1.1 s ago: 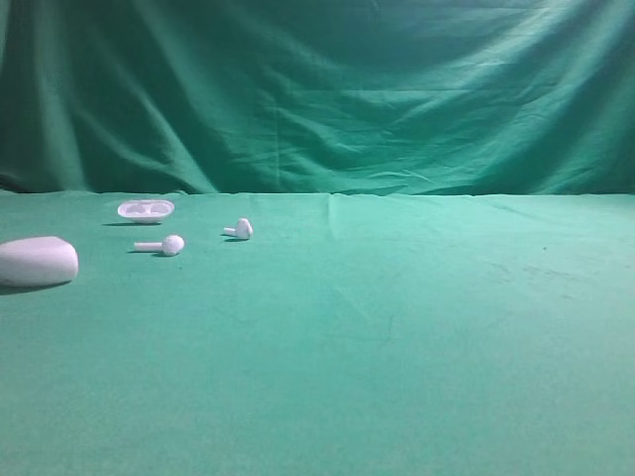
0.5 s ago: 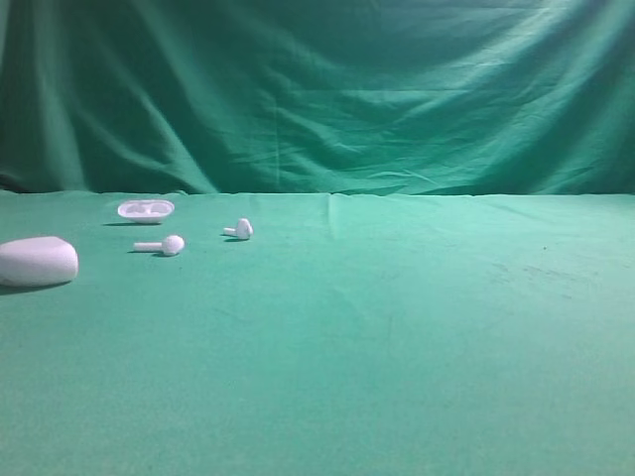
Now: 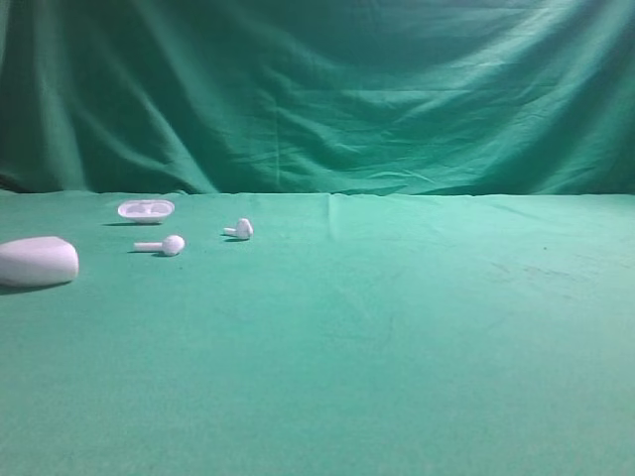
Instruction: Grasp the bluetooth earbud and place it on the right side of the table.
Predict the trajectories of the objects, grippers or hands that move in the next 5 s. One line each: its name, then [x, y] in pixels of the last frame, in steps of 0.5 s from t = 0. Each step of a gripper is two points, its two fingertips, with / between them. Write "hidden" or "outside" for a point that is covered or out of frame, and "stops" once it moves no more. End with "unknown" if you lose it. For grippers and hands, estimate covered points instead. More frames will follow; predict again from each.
white bluetooth earbud: [240, 229] [240, 229] [240, 229] [240, 229] [240, 229] [240, 229] [243, 226] [248, 220] [284, 132] hidden hidden
black robot gripper: outside outside outside [411, 50]/[431, 55] [314, 115]/[348, 116] [226, 209]/[273, 201] [229, 236]/[267, 228] [240, 229]/[262, 226] [278, 135]/[299, 135] [431, 166]/[445, 165] [604, 225]/[609, 223]

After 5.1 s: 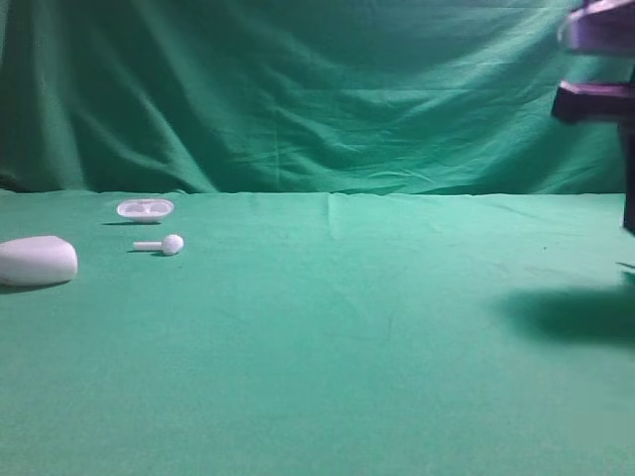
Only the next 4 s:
black robot gripper: [632, 234]/[633, 232] [604, 231]/[610, 230] outside outside outside outside outside outside outside

